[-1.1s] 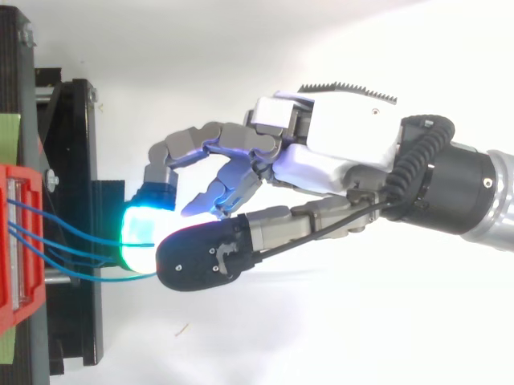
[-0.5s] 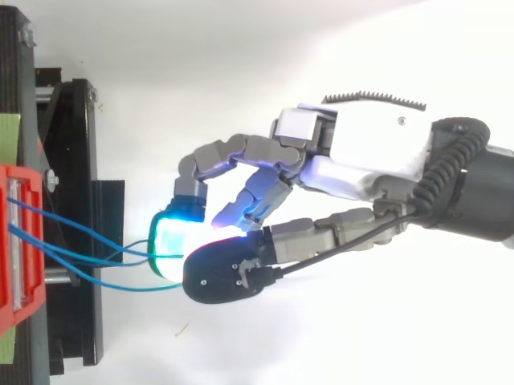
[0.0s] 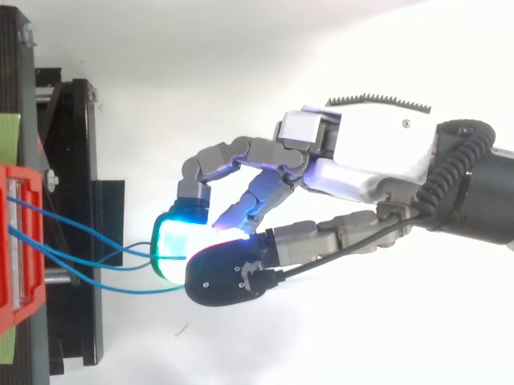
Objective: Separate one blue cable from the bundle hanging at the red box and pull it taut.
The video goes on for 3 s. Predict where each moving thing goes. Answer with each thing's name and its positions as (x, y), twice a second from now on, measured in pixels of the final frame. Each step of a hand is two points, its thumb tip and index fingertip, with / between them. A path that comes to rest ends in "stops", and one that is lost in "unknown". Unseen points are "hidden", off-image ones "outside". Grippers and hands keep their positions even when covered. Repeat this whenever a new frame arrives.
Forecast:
robot hand: (187, 277)/(174, 280) (185, 274)/(170, 278) (186, 271)/(161, 278) stops

